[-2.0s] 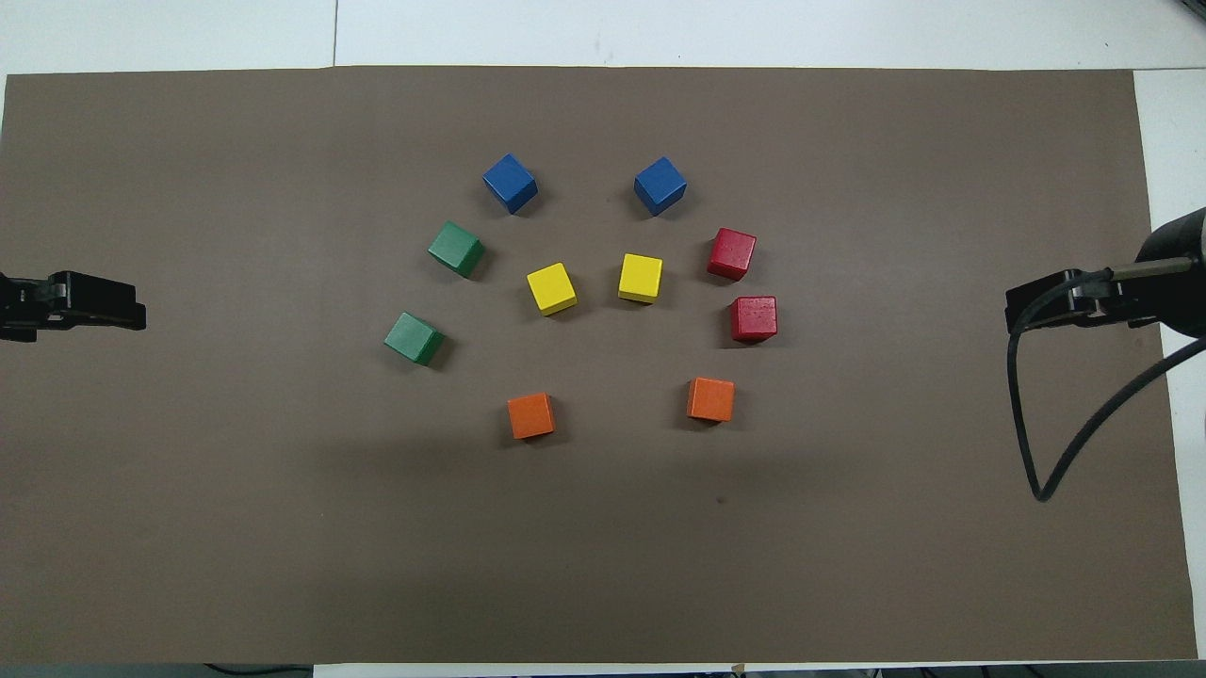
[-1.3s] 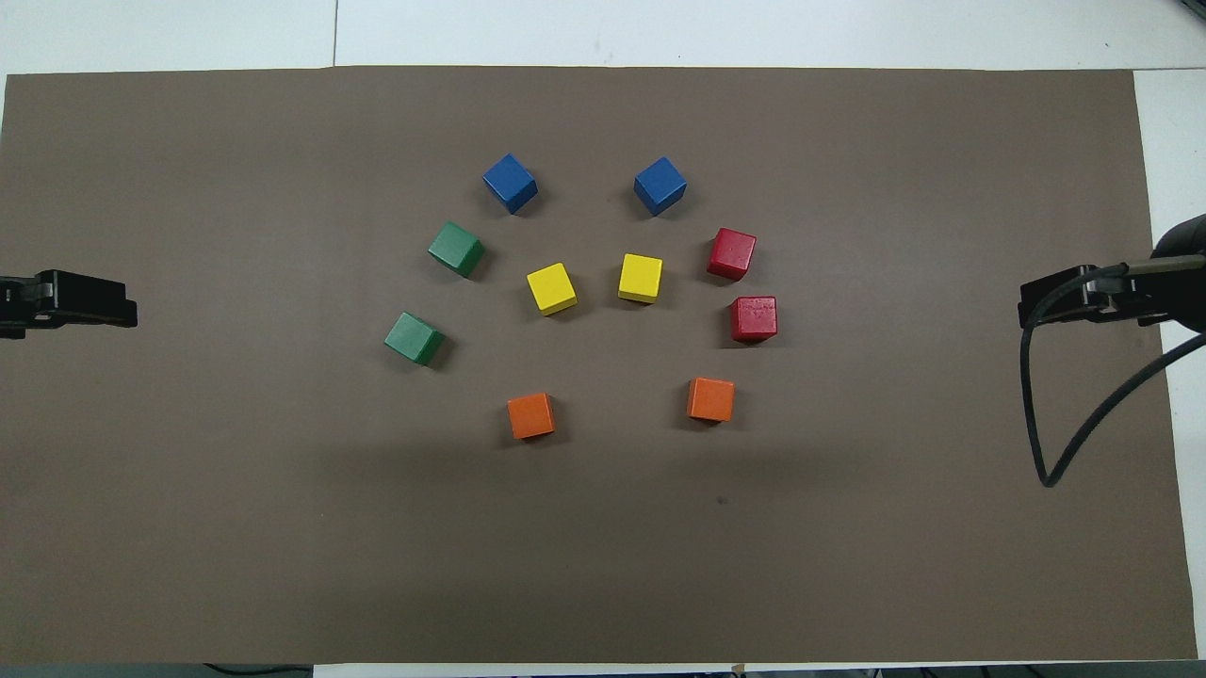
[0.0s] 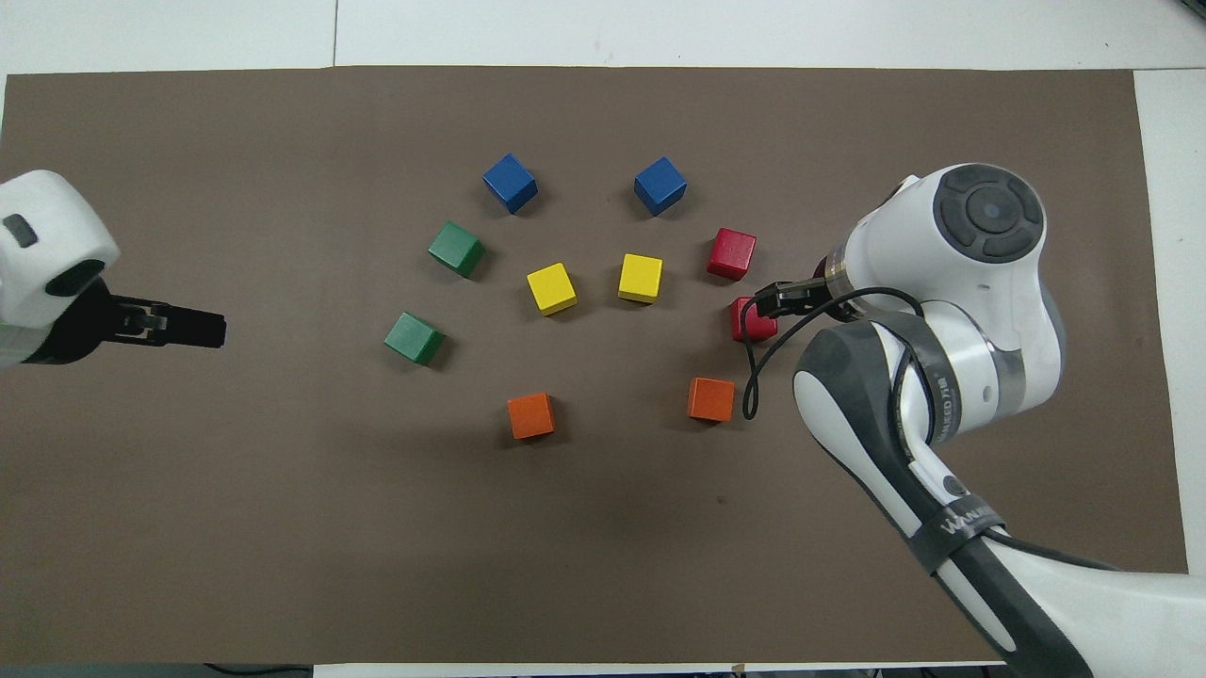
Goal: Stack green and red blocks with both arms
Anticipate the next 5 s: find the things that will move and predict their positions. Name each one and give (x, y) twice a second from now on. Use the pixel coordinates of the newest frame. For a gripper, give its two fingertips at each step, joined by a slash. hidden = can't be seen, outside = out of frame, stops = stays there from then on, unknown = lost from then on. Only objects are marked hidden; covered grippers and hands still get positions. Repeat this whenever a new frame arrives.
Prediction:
green block: (413, 339) (413, 339) (413, 339) (413, 339) (413, 339) (413, 339) (408, 339) (337, 344) (182, 374) (166, 386) (173, 392)
red block: (754, 318) (754, 318) (754, 318) (754, 318) (760, 311) (837, 271) (945, 267) (955, 277) stops
robot's left gripper: (209, 329)/(112, 321) (348, 364)/(267, 340) (401, 352)/(334, 324) (414, 344)/(351, 316) (428, 334)/(368, 308) (430, 337)/(377, 313) (423, 338)/(390, 322) (355, 343)/(318, 330) (208, 373)/(169, 362) (187, 383)/(148, 376) (195, 388)/(156, 382)
robot's right gripper: (848, 300)/(775, 307) (810, 319)/(742, 319) (788, 317)/(727, 313) (788, 315)/(727, 309) (774, 317)/(736, 314) (914, 251)/(872, 255) (968, 263)/(927, 268) (980, 271)/(941, 278) (976, 275)/(939, 282) (974, 276)/(937, 283) (987, 274)/(934, 283)

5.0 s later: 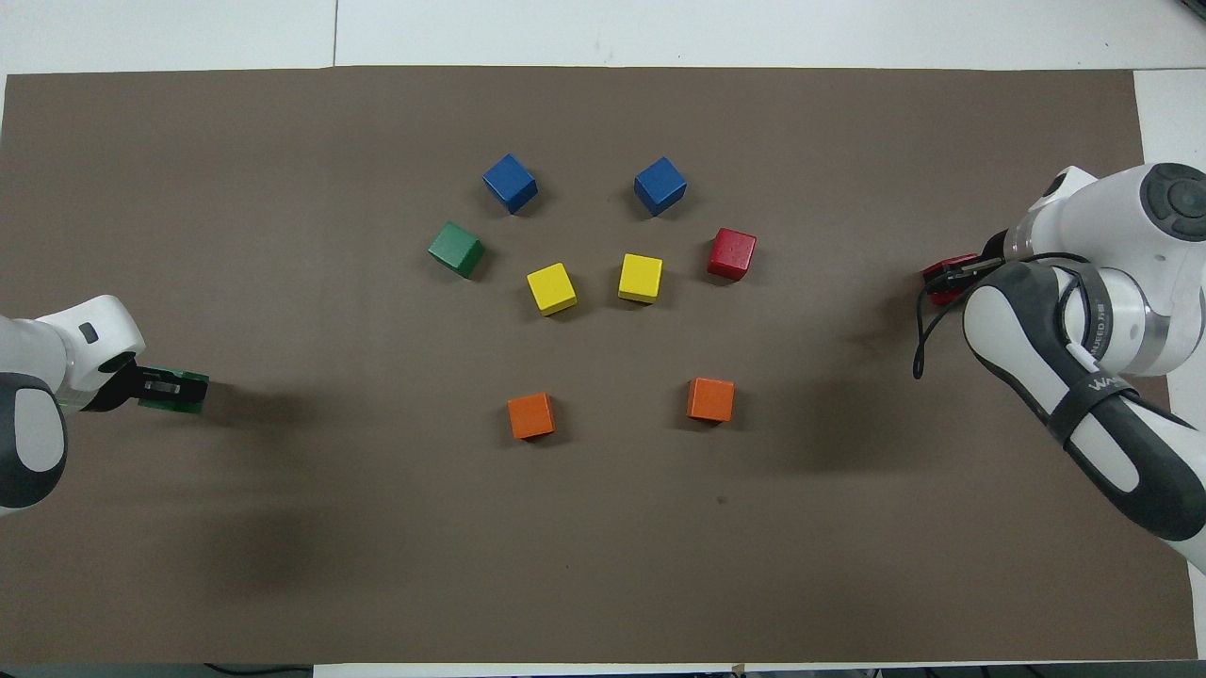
red block: (731, 254) (731, 254) (731, 254) (731, 254) hidden hidden (731, 254) (731, 254) hidden (970, 236) (988, 256)
robot's left gripper: (195, 388)/(156, 382) (200, 392)/(162, 389) (205, 396)/(167, 393) (201, 397)/(152, 391) (159, 326)/(85, 305) (364, 267)/(294, 241) (458, 272)/(398, 243) (458, 266)/(400, 237) (474, 264)/(417, 234) (482, 265)/(428, 235) (476, 262)/(445, 243)
robot's right gripper: (987, 274)/(934, 283) (1019, 251)/(949, 264) (909, 217)/(829, 222) (796, 216)/(725, 205) (779, 212)/(712, 194) (766, 233)/(704, 212) (763, 254)/(702, 234) (749, 255)/(711, 243) (855, 223)/(811, 224) (1018, 231)/(972, 239) (1006, 241)/(965, 251)

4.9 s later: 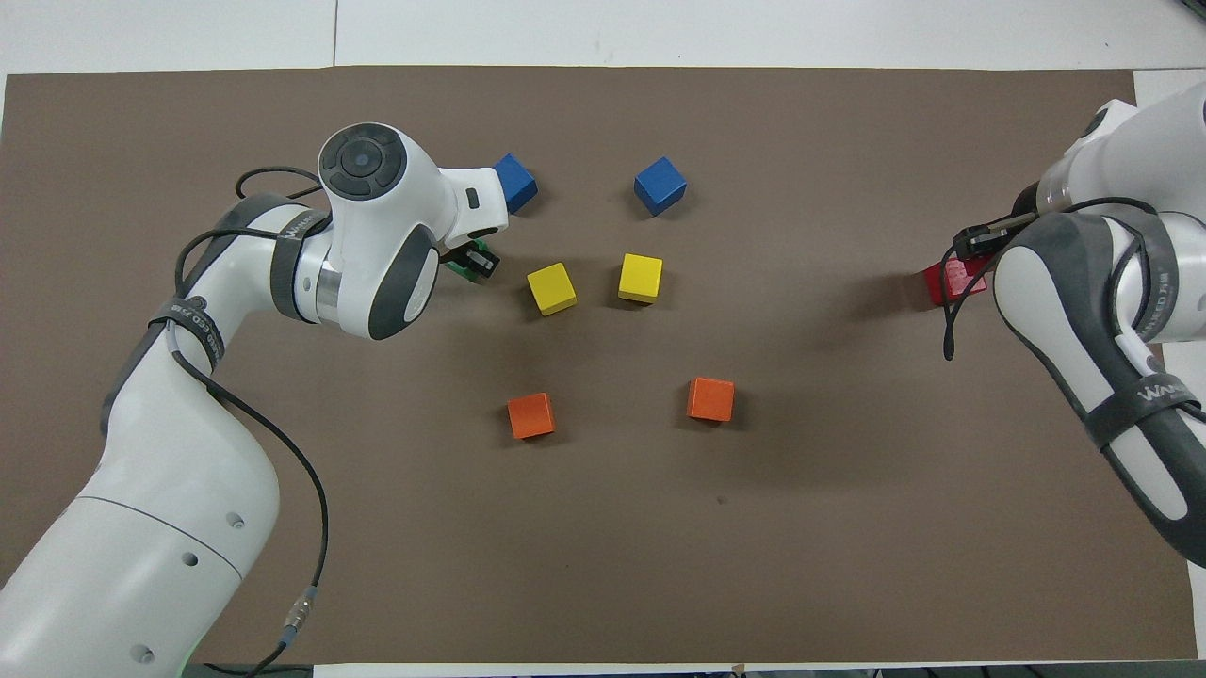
green block: (464, 258) (461, 265) (372, 244) (232, 290) (153, 332) (120, 365) (134, 376) (151, 388) stops
robot's left gripper: (474, 261)/(443, 242) (474, 273)/(443, 254) (387, 241)/(348, 225) (240, 305)/(196, 292) (122, 363)/(79, 352) (138, 369)/(96, 360) (150, 379)/(110, 371) (165, 391)/(126, 384) (169, 394)/(130, 386) (170, 394)/(130, 386) (176, 400)/(109, 386)
robot's right gripper: (1009, 240)/(967, 249) (1008, 255)/(968, 262) (1006, 266)/(968, 275) (994, 267)/(957, 277) (992, 258)/(954, 268) (993, 256)/(954, 266) (990, 260)/(952, 270) (990, 260)/(952, 270) (990, 261)/(952, 270) (1007, 258)/(941, 274) (1015, 252)/(946, 267)

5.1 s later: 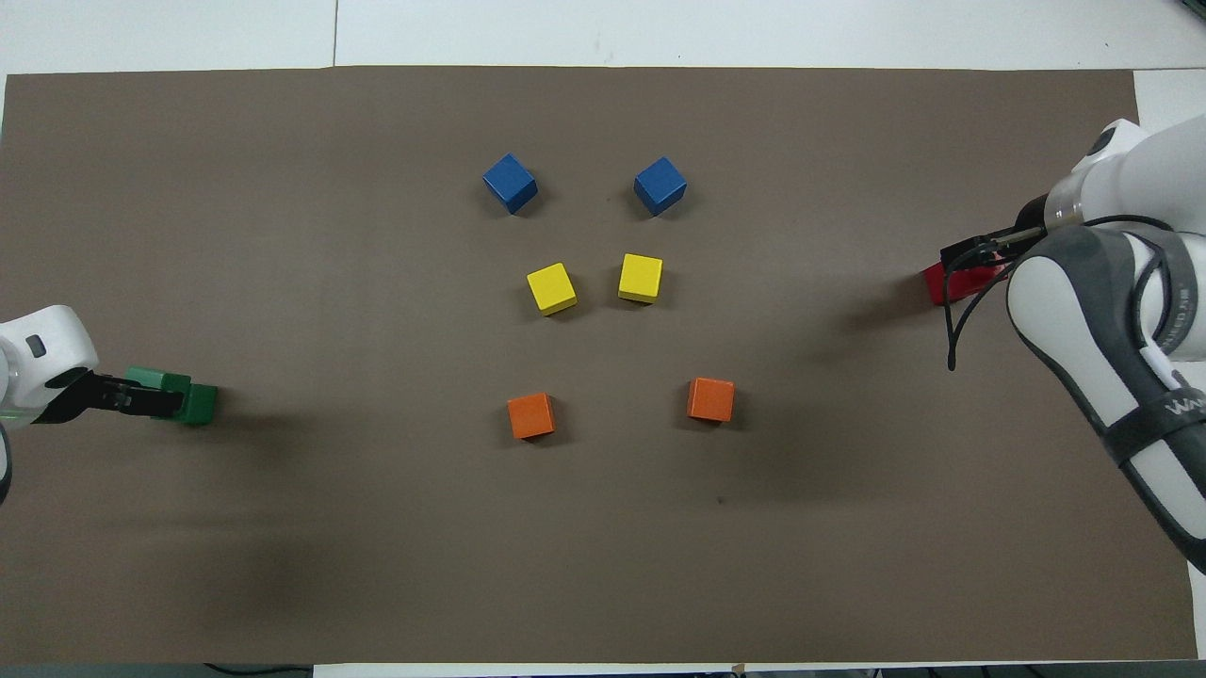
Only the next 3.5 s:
robot's left gripper: (166, 396)/(97, 382) (75, 353)/outside (90, 328)/outside (78, 369)/outside (96, 359)/outside (94, 342)/outside (91, 336)/outside (86, 332)/outside
robot's right gripper: (1027, 244)/(953, 258) (1066, 272)/(971, 285) (1078, 307)/(979, 315) (1101, 308)/(999, 315) (1128, 303)/(1024, 307) (1148, 298)/(1042, 300) (1165, 296)/(1059, 296) (1173, 300)/(1065, 301)

